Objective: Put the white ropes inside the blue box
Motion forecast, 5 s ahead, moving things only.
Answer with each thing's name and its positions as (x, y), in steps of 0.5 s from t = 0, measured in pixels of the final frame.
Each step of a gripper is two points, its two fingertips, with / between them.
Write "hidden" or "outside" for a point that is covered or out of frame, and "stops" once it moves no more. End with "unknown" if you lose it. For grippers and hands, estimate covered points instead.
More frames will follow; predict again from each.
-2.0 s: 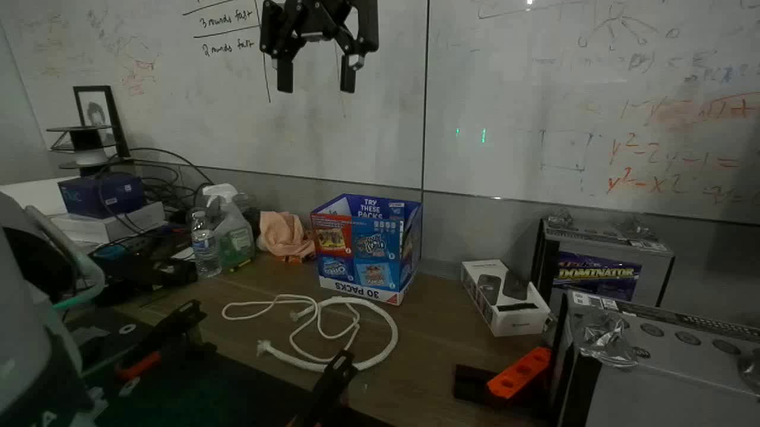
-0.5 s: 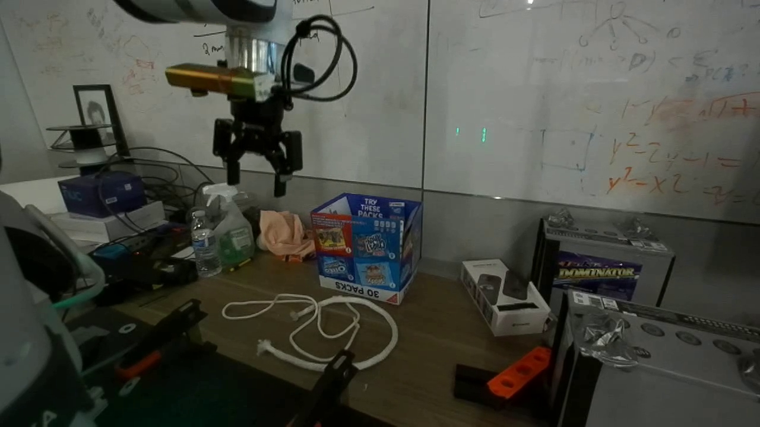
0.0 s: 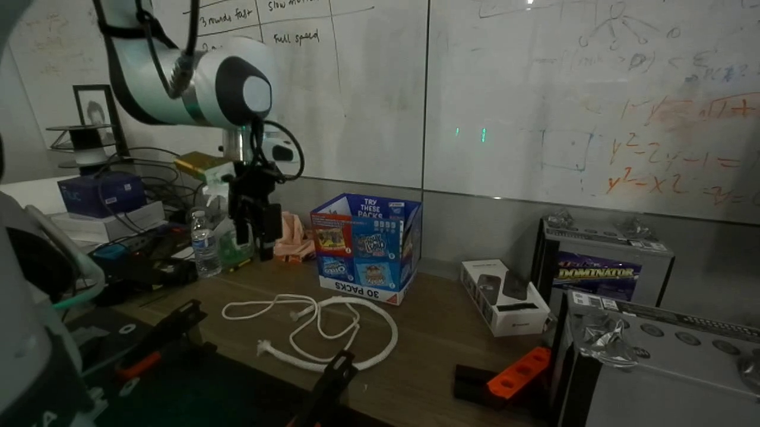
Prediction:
gripper: (267, 259)/(244, 245) (274, 270)/(269, 255) (278, 283)/(288, 266) (294, 293)/(312, 275) (309, 308)/(327, 288) (311, 315)/(330, 295) (309, 317)/(330, 297) (300, 317)/(324, 298) (293, 322)/(317, 303) (300, 319)/(314, 307) (310, 313)/(312, 311)

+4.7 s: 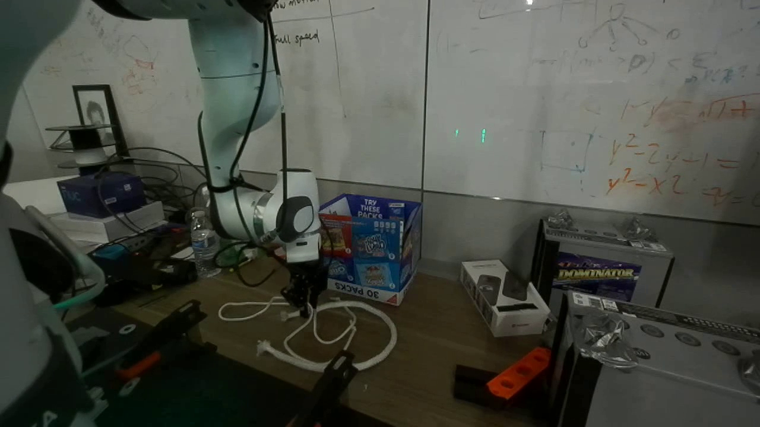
thin white rope: (299, 324) (306, 319) (330, 267) (347, 201) (360, 128) (363, 139) (367, 150) (368, 160) (372, 170) hidden hidden
gripper: (305, 316)/(313, 309) (318, 303)/(320, 301) (336, 230)/(337, 228) (355, 146)/(356, 145) (361, 68)/(361, 67) (353, 64)/(353, 63) (364, 94)/(365, 93) (369, 109)/(369, 109) (374, 121)/(374, 121) (378, 135)/(378, 131) (382, 122)/(372, 121)

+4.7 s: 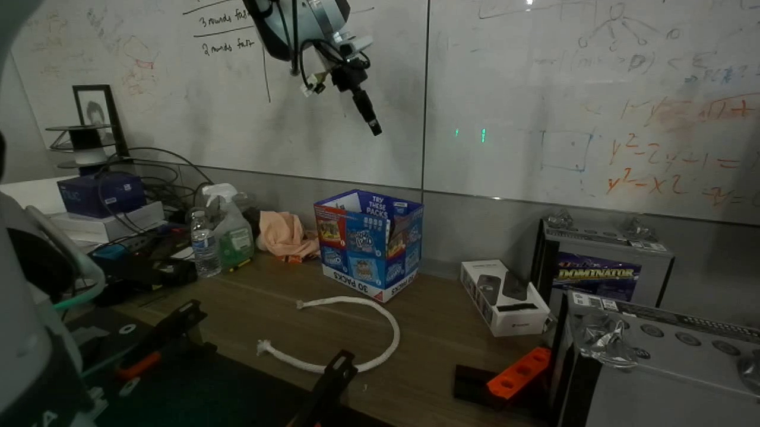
gripper: (379, 133)/(378, 130) (386, 116)/(371, 117) (393, 155)/(365, 155) (391, 234)/(352, 228) (388, 283)/(347, 272) (403, 304)/(363, 293) (419, 332)/(380, 321) (417, 350)/(378, 338) (416, 355)/(378, 343) (408, 356)/(383, 347) (396, 349)/(391, 347)

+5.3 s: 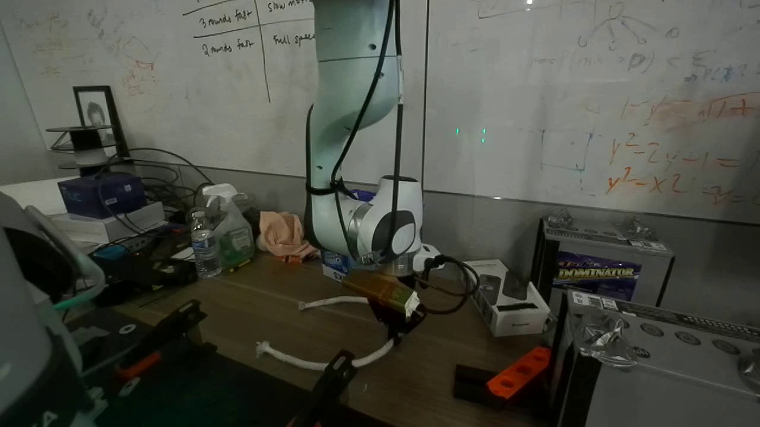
thick white rope: (336, 334) (353, 288) (365, 237) (337, 161) (314, 113) (331, 131) (349, 149) (365, 166) (367, 175) (363, 184) (365, 192)
gripper: (396, 342)/(392, 340) (394, 263)/(391, 262) (377, 182)/(373, 182) (349, 99)/(345, 99) (323, 53)/(319, 54) (345, 84)/(341, 85) (366, 109)/(363, 110) (376, 115)/(373, 116) (377, 126)/(374, 127) (375, 140)/(371, 140) (378, 153)/(373, 153)

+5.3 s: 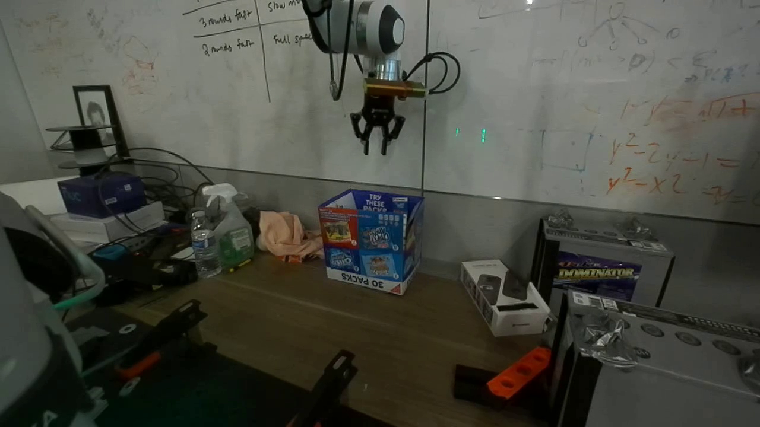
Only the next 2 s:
gripper: (384, 155)/(368, 155) (405, 135)/(369, 133) (404, 93)/(359, 92) (390, 79)/(339, 81) (363, 103)/(310, 106)

